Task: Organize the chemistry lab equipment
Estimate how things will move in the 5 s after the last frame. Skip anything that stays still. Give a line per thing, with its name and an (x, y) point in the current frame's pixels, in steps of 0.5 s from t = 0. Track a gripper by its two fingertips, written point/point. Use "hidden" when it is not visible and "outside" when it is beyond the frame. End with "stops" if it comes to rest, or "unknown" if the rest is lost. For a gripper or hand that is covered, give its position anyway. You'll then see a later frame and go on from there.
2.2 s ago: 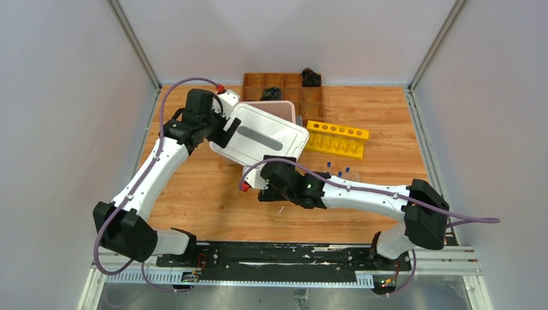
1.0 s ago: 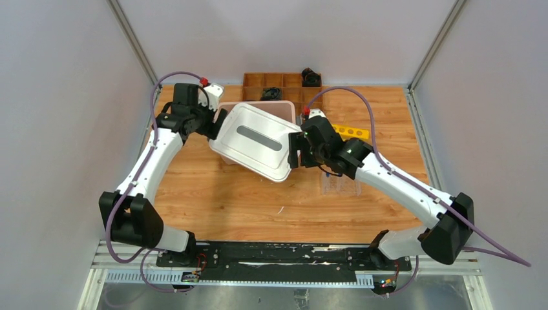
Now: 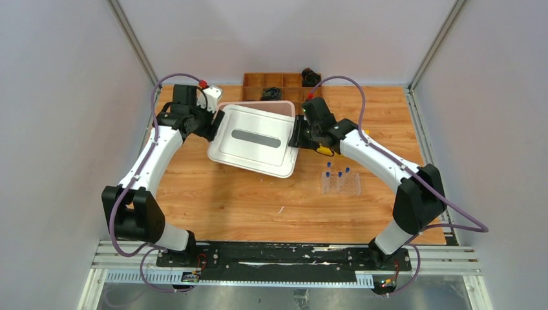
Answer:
white plastic lid: (255, 140) (254, 137) (258, 131) (256, 126) stops
robot's left gripper: (199, 124)/(216, 132) (200, 123)/(217, 130) (202, 119)/(218, 125) (197, 114)/(217, 121) (199, 118)/(218, 124) (198, 117)/(217, 123) (195, 107)/(215, 113) (197, 109)/(217, 115) (197, 107)/(217, 113) (195, 106)/(218, 114) (197, 111)/(219, 118)
robot's right gripper: (291, 144)/(299, 145) (290, 134)/(297, 135) (294, 127)/(300, 129) (291, 122)/(297, 123) (287, 119)/(294, 120) (284, 116)/(298, 117) (287, 115)/(297, 115) (288, 116)/(298, 116) (290, 114)/(311, 115) (289, 127)/(308, 132) (281, 129)/(297, 136)

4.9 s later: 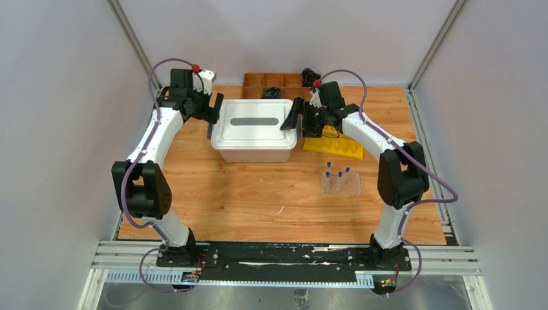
robot's left gripper: (196, 109)/(219, 117) (196, 112)/(219, 119) (184, 120)/(207, 122) (195, 129)/(215, 128) (202, 134)/(217, 128) (212, 134)/(222, 127) (213, 130)/(222, 127) (214, 129)/(223, 128) (206, 118)/(225, 120) (186, 126)/(209, 134) (191, 154)/(214, 159)
robot's right gripper: (282, 128)/(299, 135) (285, 128)/(296, 135) (287, 128)/(297, 132) (288, 129)/(298, 130) (289, 129)/(298, 129) (288, 129)/(297, 129) (288, 130)/(296, 129) (288, 130)/(296, 129) (287, 128)/(301, 127) (320, 129)/(346, 127) (379, 155)/(405, 163)

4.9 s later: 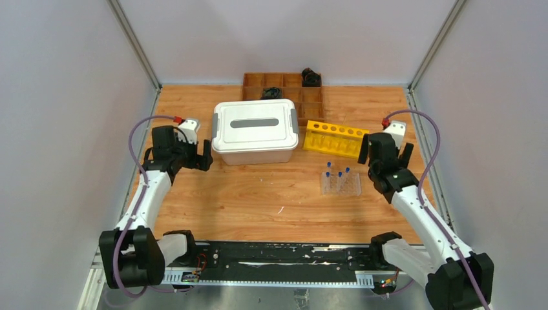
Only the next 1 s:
robot's right gripper: (371, 152)/(398, 159) (383, 164)/(406, 173) (368, 159)/(392, 163)

